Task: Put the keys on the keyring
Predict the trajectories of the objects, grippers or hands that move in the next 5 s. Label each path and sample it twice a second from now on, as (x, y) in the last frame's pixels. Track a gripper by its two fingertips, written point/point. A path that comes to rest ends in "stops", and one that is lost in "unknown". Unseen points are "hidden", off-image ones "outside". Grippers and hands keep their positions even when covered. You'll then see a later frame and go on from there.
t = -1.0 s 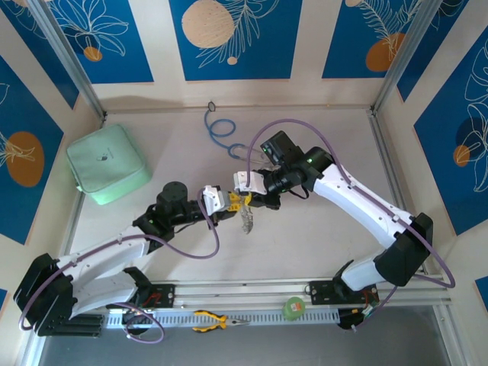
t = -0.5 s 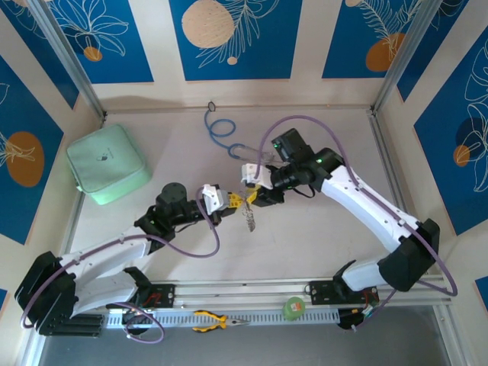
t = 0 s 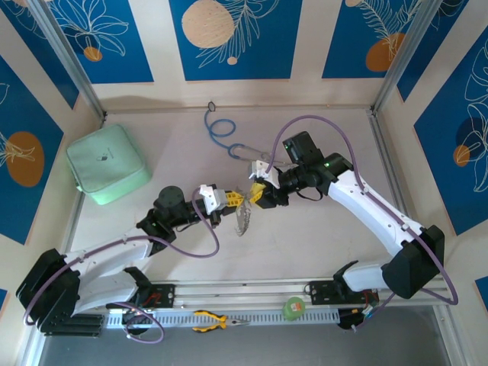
large metal keyring with small rings: (242, 213) (240, 213) (244, 211) (247, 210) (248, 209) (248, 209) (245, 207) (228, 204) (242, 206) (251, 206) (210, 217)
key with green tag: hidden hidden hidden hidden hidden hidden hidden hidden hidden (261, 204) (224, 213)
key with yellow tag: (255, 198) (253, 197) (254, 198) (255, 198) (255, 197) (255, 196) (254, 195) (251, 195) (254, 194) (253, 194) (223, 201)
robot's left gripper: (243, 199)/(243, 199) (243, 199)/(243, 200) (244, 198)/(244, 199) (243, 196)/(244, 197) (243, 194)/(243, 195) (244, 192)/(244, 193) (244, 191)/(244, 192) (245, 191)/(245, 191) (244, 193)/(244, 194) (240, 187)/(246, 200) (156, 168)/(185, 177)
robot's right gripper: (256, 196)/(257, 190) (255, 195)/(255, 195) (252, 195)/(252, 193) (255, 196)/(255, 193) (256, 197)/(257, 189) (254, 195)/(256, 186) (254, 191)/(254, 190) (249, 193)/(249, 193) (257, 185)/(257, 185) (257, 185)/(257, 185) (218, 195)/(218, 195)

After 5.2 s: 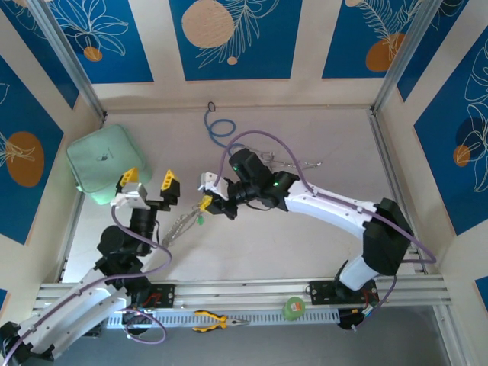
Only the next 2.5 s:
large metal keyring with small rings: (181, 226) (206, 227) (231, 229) (246, 230) stops
key with green tag: (200, 218) (229, 217) (258, 217) (276, 217) stops
key with yellow tag: (204, 206) (231, 212) (258, 218) (274, 222) stops
robot's left gripper: (138, 170)/(169, 172) (158, 173)/(188, 175) (155, 173)/(185, 176) (143, 177)/(170, 178) (143, 180)/(170, 180) (143, 175)/(170, 175)
robot's right gripper: (206, 198)/(206, 197) (253, 206)/(253, 206) (284, 213)/(284, 203) (314, 176)/(325, 175) (317, 175)/(328, 174) (321, 170)/(332, 170)

